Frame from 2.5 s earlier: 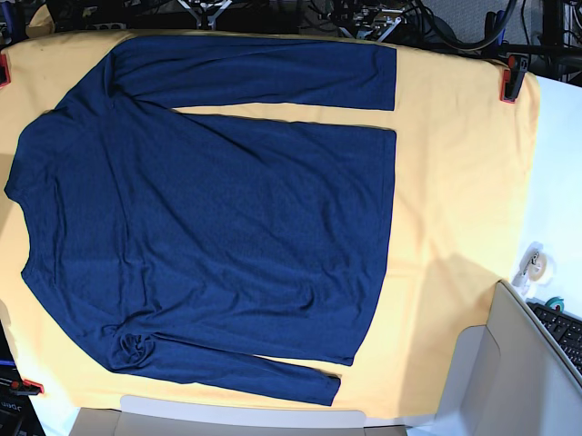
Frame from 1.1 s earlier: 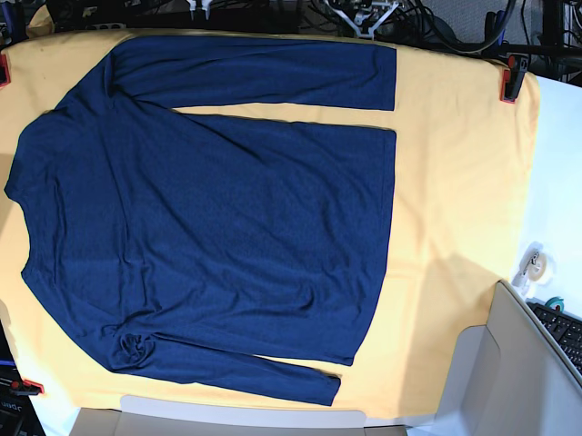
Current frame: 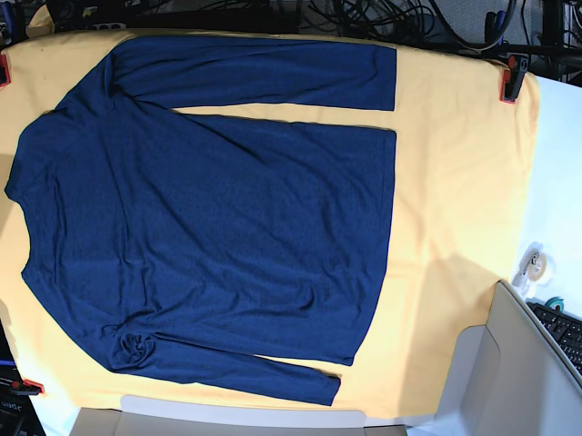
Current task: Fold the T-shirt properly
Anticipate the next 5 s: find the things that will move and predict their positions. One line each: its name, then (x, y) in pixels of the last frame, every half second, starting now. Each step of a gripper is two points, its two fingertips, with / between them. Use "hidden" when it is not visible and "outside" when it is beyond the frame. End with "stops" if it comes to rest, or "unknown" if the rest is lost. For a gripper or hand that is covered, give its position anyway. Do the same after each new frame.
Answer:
robot's left gripper: outside outside (329, 8)/(328, 7) (335, 17)/(324, 12) (435, 112)/(425, 114) (417, 94)/(407, 93) (423, 119)/(411, 120) (421, 90)/(411, 93) (420, 90)/(409, 92) (416, 94)/(406, 97) (413, 101)/(404, 104)
robot's right gripper: outside outside (106, 37)/(105, 37) (51, 41)/(50, 41) (60, 43)/(59, 43) (62, 45)/(62, 45) (79, 46)/(71, 40) (92, 52)/(82, 43) (114, 82)/(107, 73) (122, 78)/(120, 76) (125, 78)/(124, 77)

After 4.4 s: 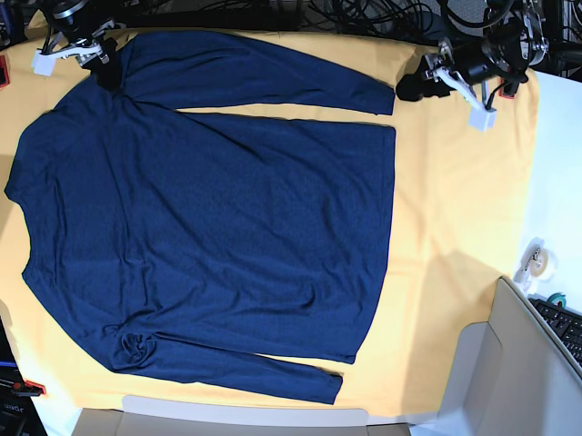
dark blue long-sleeved T-shirt: (197, 218) (197, 218) (197, 218) (197, 219) (196, 239) stops
robot's left gripper: (416, 89)/(405, 91) (415, 101)/(406, 104) (385, 93)/(376, 95) (376, 100)/(376, 100) (376, 179)/(375, 178) (374, 178)/(373, 178) (390, 169)/(382, 167) (394, 154)/(386, 151) (393, 155)/(384, 152) (416, 150)/(408, 148) (405, 149)/(396, 150)
robot's right gripper: (122, 82)/(117, 76) (125, 78)/(124, 77) (125, 78)/(124, 77) (122, 77)/(122, 77) (104, 142)/(104, 142) (110, 153)/(109, 152) (119, 144)/(108, 135) (54, 116)/(44, 100) (49, 148)/(50, 129) (50, 145)/(50, 144) (51, 145)/(51, 145)

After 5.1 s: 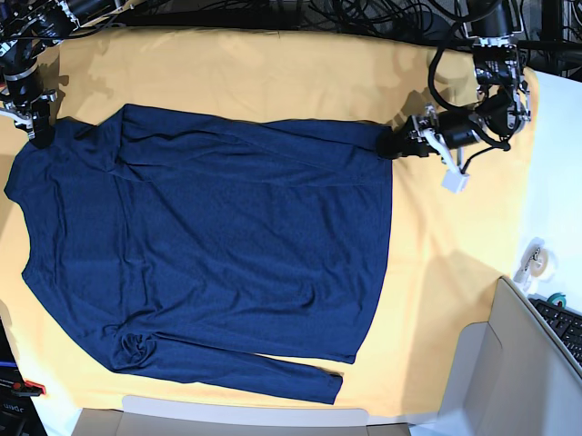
dark blue long-sleeved T-shirt: (195, 243) (195, 243) (194, 248) (195, 267) (199, 284) (200, 277) stops
robot's left gripper: (394, 147)/(384, 148) (377, 148)/(372, 148) (368, 171)/(367, 171) (374, 244)/(373, 244) (394, 228)/(393, 229) (396, 215)/(391, 218) (389, 211)/(383, 213) (389, 211)/(383, 213) (389, 209)/(384, 212) (397, 206)/(389, 209) (397, 217)/(385, 220)
robot's right gripper: (51, 145)/(51, 145) (51, 145)/(51, 144) (49, 154)/(49, 153) (36, 213)/(36, 212) (50, 207)/(50, 207) (65, 223)/(60, 207) (32, 196)/(35, 178) (30, 201)/(36, 182) (45, 226)/(51, 206) (58, 223)/(58, 221) (58, 223)/(58, 221)

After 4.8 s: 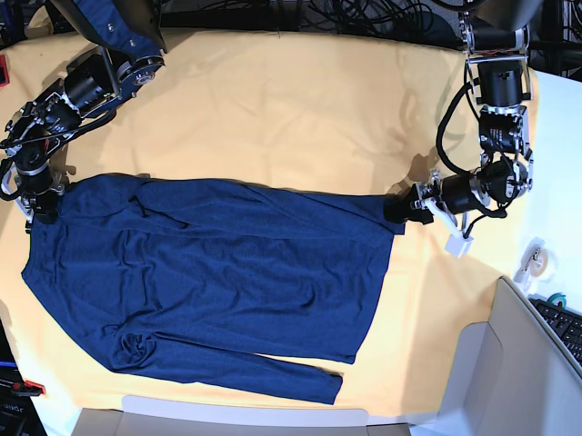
dark blue long-sleeved T-shirt: (200, 277) (200, 277) (200, 277) (203, 261) (204, 233) (203, 206) (202, 178) (201, 169) stops
robot's left gripper: (398, 214)/(389, 217) (387, 221)/(375, 224) (373, 226)/(363, 228) (383, 206)/(381, 206) (429, 154)/(427, 154) (426, 98)/(424, 98) (425, 85)/(423, 85) (429, 85)/(421, 84) (432, 85)/(421, 84) (463, 92)/(451, 91) (479, 152)/(466, 150)
robot's right gripper: (58, 223)/(58, 221) (58, 223)/(58, 220) (58, 222)/(59, 219) (54, 194)/(54, 191) (38, 137)/(38, 134) (37, 92)/(37, 90) (38, 88)/(38, 86) (42, 79)/(43, 67) (31, 61)/(35, 41) outside/(3, 45) outside

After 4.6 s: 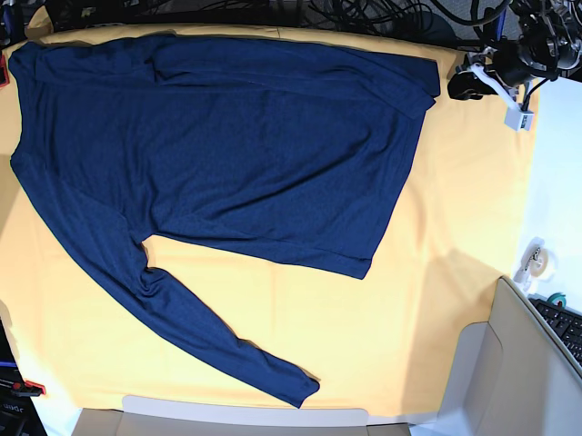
robot's left gripper: (466, 93)/(455, 93) (480, 157)/(467, 155) (458, 163)/(446, 160) (457, 161)/(445, 159) (457, 161)/(445, 159) (457, 161)/(445, 159) (462, 164)/(449, 162) (408, 224)/(398, 225) (381, 245)/(370, 247) (359, 247)/(349, 248) (366, 243)/(365, 242)
robot's right gripper: outside outside (32, 203)/(17, 197) (31, 187)/(13, 183) (57, 197)/(39, 194) (61, 189)/(41, 188) (57, 190)/(55, 190) (60, 191)/(59, 191) stops

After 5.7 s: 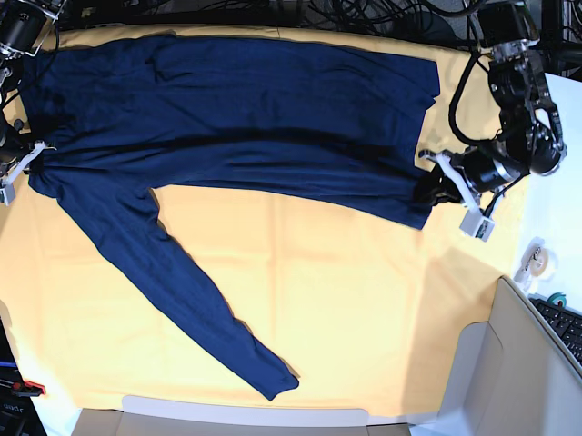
dark blue long-sleeved T-shirt: (208, 145) (203, 135) (203, 135) (203, 135) (203, 135) (203, 135) (204, 135) (204, 131) (208, 125) (211, 121) (211, 121)
robot's left gripper: (420, 198)/(419, 198) (416, 153)/(415, 152) (422, 154)/(409, 148) stops
robot's right gripper: (42, 162)/(40, 162) (46, 154)/(44, 154) (59, 152)/(39, 154) (22, 185)/(2, 183) (96, 227)/(75, 225) (103, 231)/(84, 228) (118, 233)/(117, 233) (97, 197)/(96, 198) (145, 111)/(144, 112) (187, 99)/(186, 100) (197, 91)/(173, 104)

